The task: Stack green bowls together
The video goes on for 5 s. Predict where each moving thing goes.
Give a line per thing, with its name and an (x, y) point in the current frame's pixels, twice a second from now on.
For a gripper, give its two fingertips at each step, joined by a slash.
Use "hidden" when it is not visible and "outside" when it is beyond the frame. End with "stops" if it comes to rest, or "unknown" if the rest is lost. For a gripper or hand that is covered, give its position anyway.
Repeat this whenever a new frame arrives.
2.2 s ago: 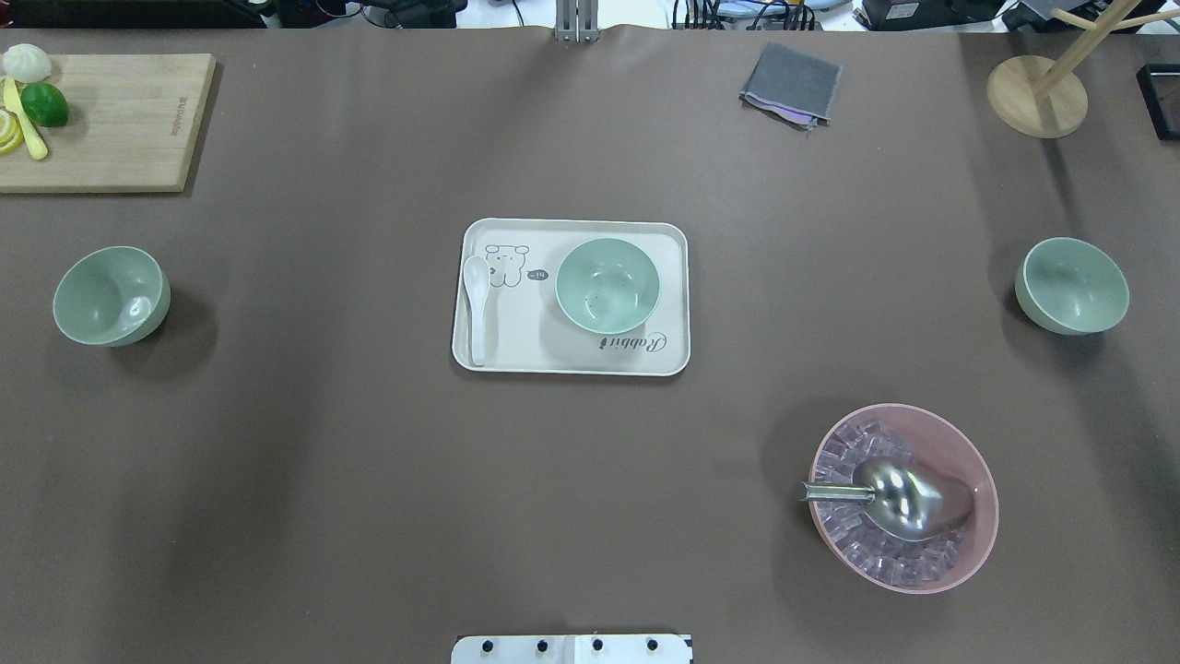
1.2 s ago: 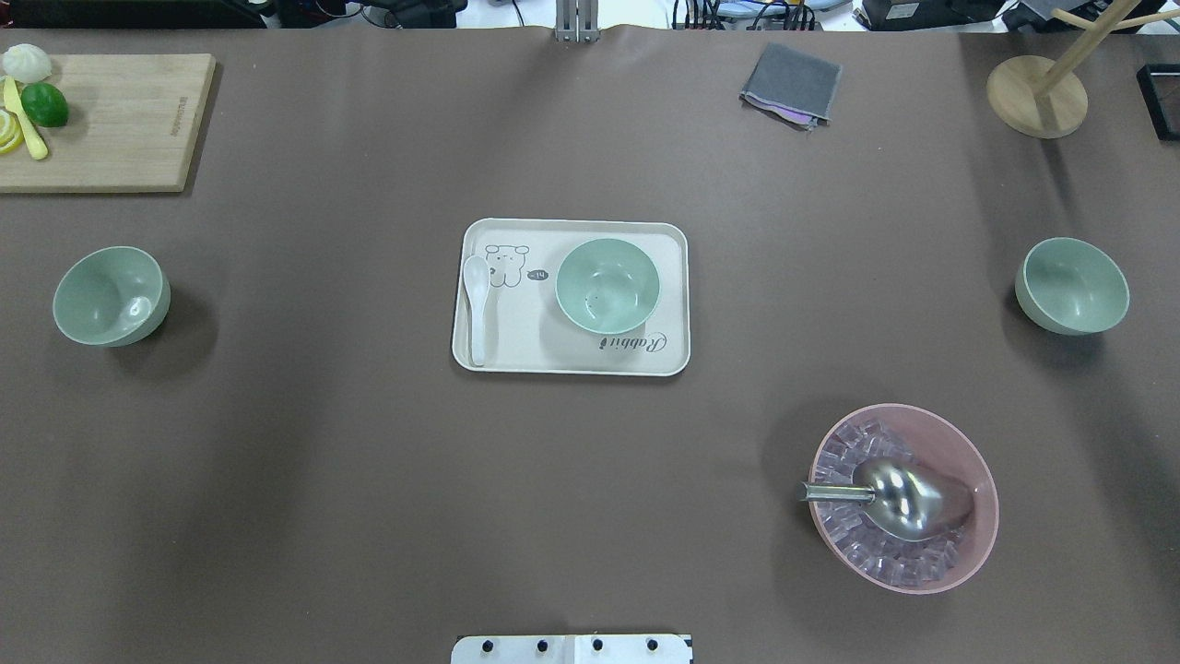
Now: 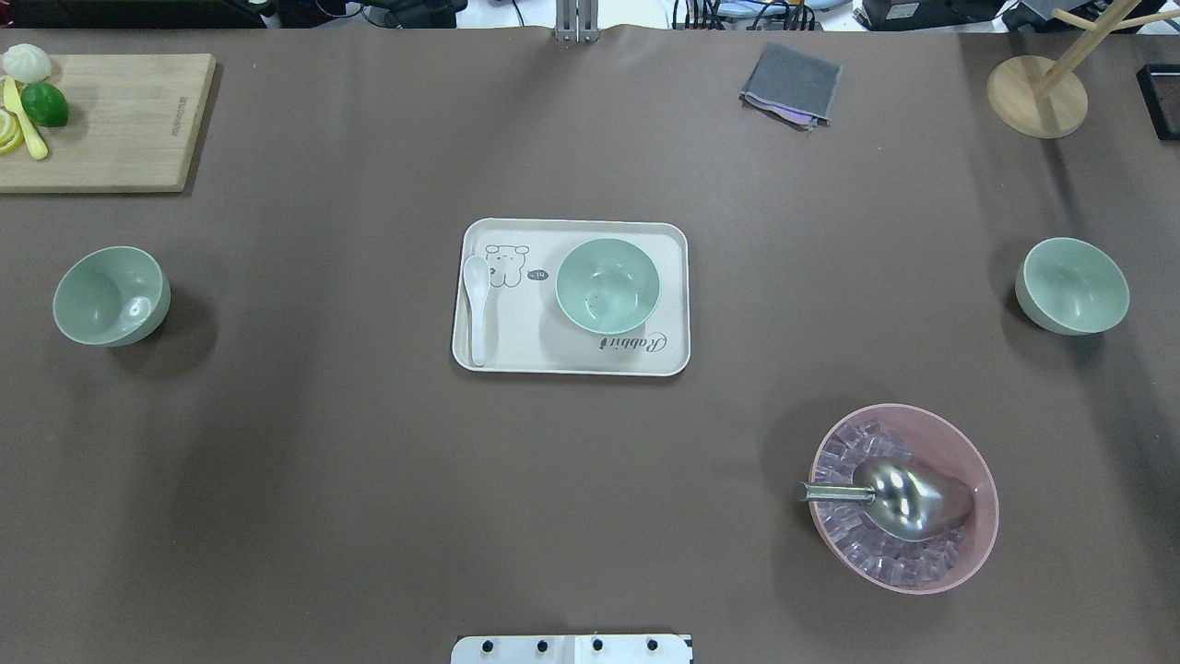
green bowl: (111, 295) (111, 295) (111, 295) (111, 295) (111, 295) (111, 295) (111, 295) (111, 295) (112, 294) (118, 290) (150, 264)
robot's left gripper: outside outside outside outside/(44, 256) (12, 261)/(71, 265) (33, 272)/(84, 277) (42, 278)/(84, 282) (49, 281)/(83, 285) (55, 284)/(82, 287) (70, 285)/(72, 285) (99, 269)/(101, 269)
robot's right gripper: outside outside (1148, 212)/outside (1138, 210)/outside stops

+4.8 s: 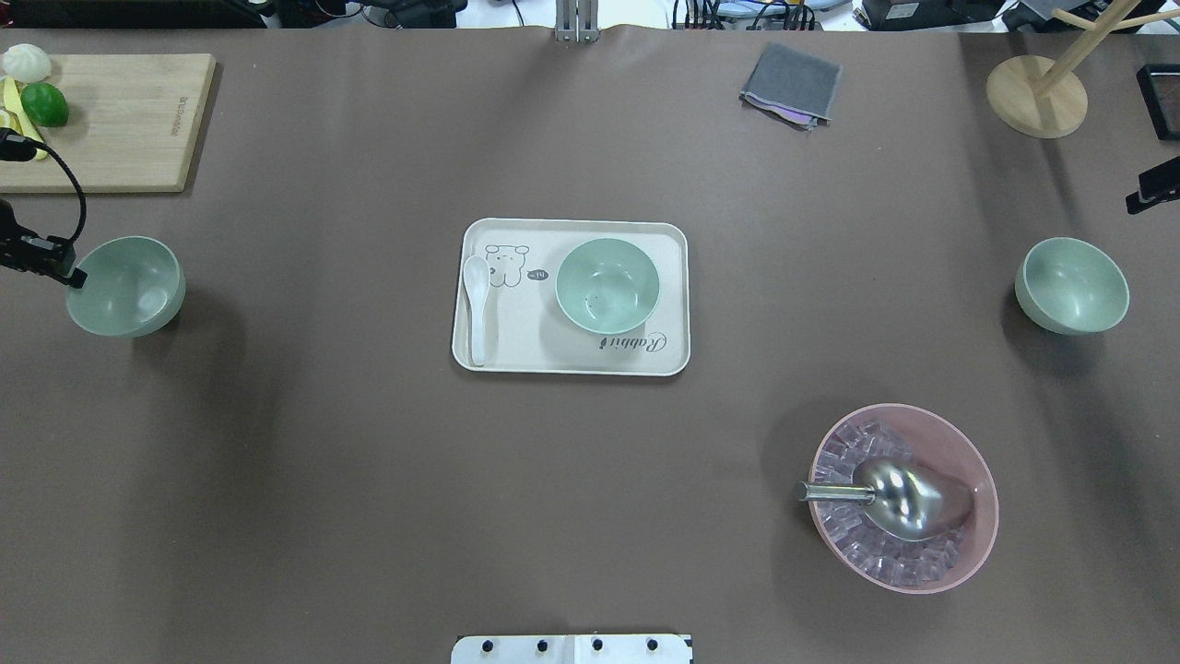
green bowl: (125, 286) (190, 237) (282, 204) (392, 215) (502, 227) (586, 235) (602, 240) (612, 244) (611, 260) (611, 270) (612, 274)
robot's left gripper: (80, 279)/(82, 279) (132, 239)/(135, 239) (231, 221)/(234, 220) (361, 228)/(364, 227) (464, 246)/(467, 245) (531, 256)/(533, 255) (553, 263)/(555, 262) (561, 269)/(563, 268) (561, 285)/(563, 284) (558, 291)/(560, 290) (559, 295)/(561, 293)

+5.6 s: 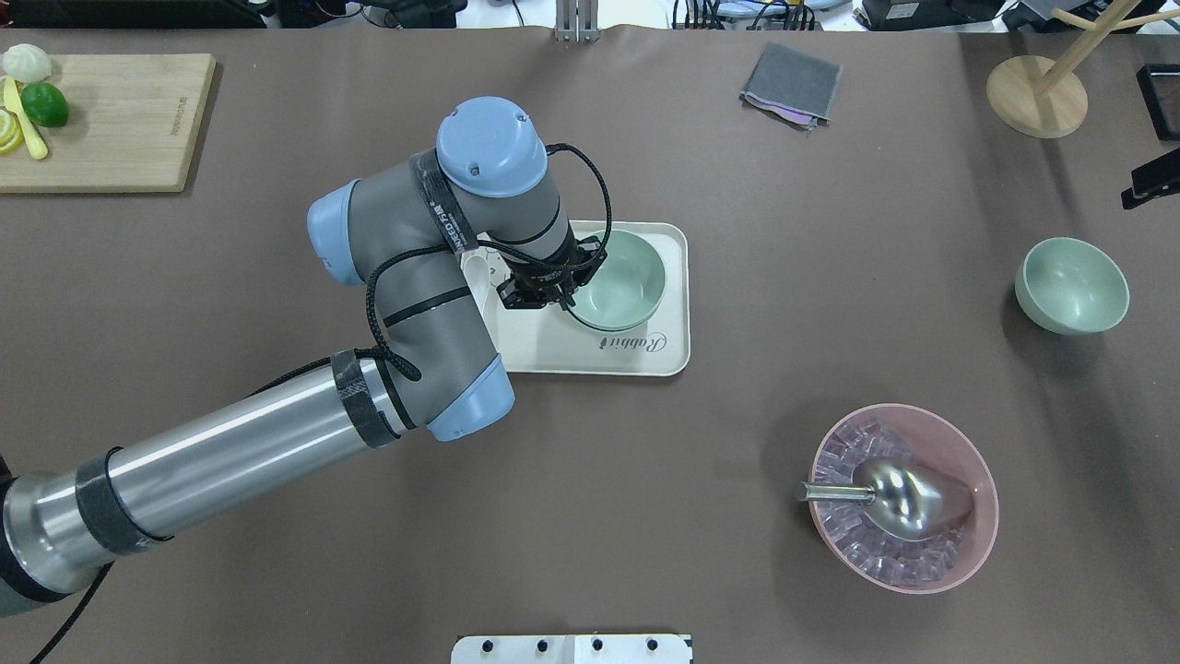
green bowl: (1071, 286) (1071, 286) (1071, 286) (1071, 286) (1071, 286) (1071, 286) (1071, 286) (1071, 286) (1068, 286) (1055, 280) (1016, 242)
robot's left gripper: (565, 300)/(567, 299) (564, 301)/(566, 300) (553, 304)/(573, 293) (516, 287)/(579, 255) (352, 271)/(424, 250) (151, 239)/(224, 236) (70, 235)/(141, 237) (66, 236)/(137, 238) (65, 237)/(136, 238) (29, 217)/(101, 221) outside
robot's right gripper: (1131, 199)/outside (1131, 200)/outside (1131, 199)/outside (1132, 202)/outside (1130, 216)/outside (1119, 242)/outside (1111, 265)/(1175, 263) (1103, 278)/(1152, 276) (1097, 282)/(1133, 280) (1104, 276)/(1107, 276) (1068, 241)/(1071, 241)

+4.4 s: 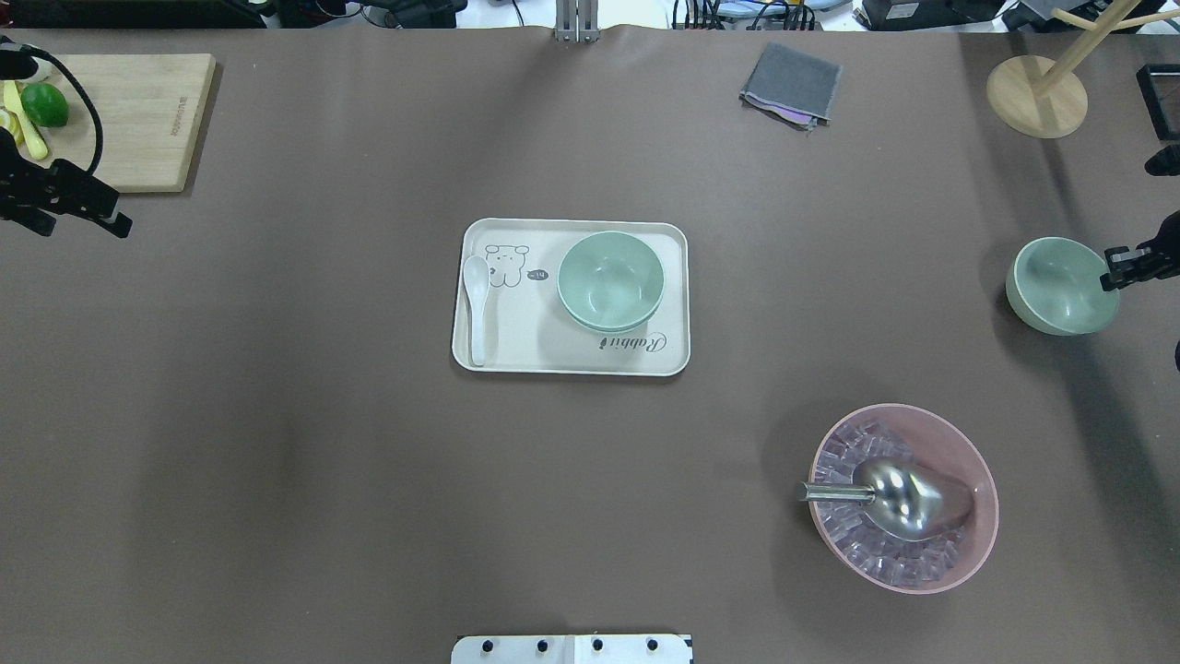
green bowl: (1062, 286) (1029, 257) (973, 200) (876, 171) (790, 170) (716, 206) (643, 241) (618, 256) (612, 262) (607, 269) (607, 271)
robot's left gripper: (51, 227)/(122, 229) outside outside outside outside outside stops
robot's right gripper: (1108, 280)/(1111, 280) (1079, 252)/(1083, 252) (1028, 196)/(1031, 196) (942, 154)/(946, 154) (823, 180)/(826, 181) (720, 230)/(724, 232) (686, 267)/(689, 268) (667, 272)/(670, 273) (660, 276)/(664, 278) (658, 285)/(661, 286) (658, 287)/(661, 289)

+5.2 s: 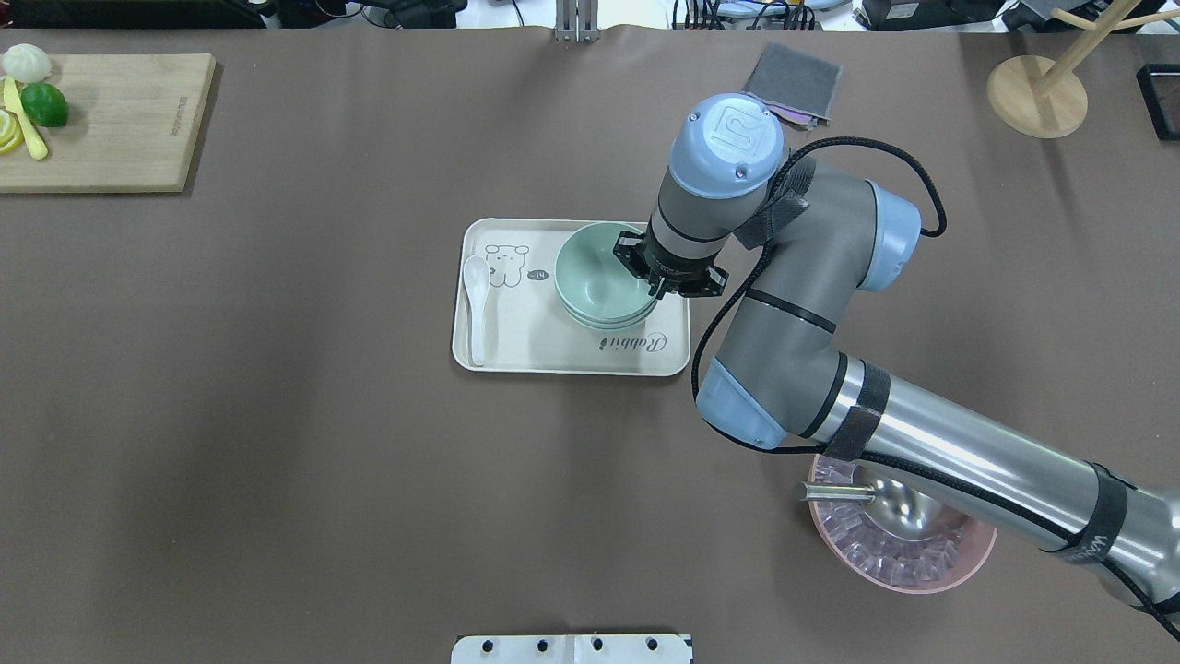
robot's right gripper: (657, 288)/(660, 289) (657, 288)/(661, 289) (657, 287)/(661, 288) (660, 286)/(664, 287) (652, 276)/(678, 284) (646, 248)/(712, 264) (763, 185)/(836, 184) (1005, 164)/(1077, 148) outside outside outside

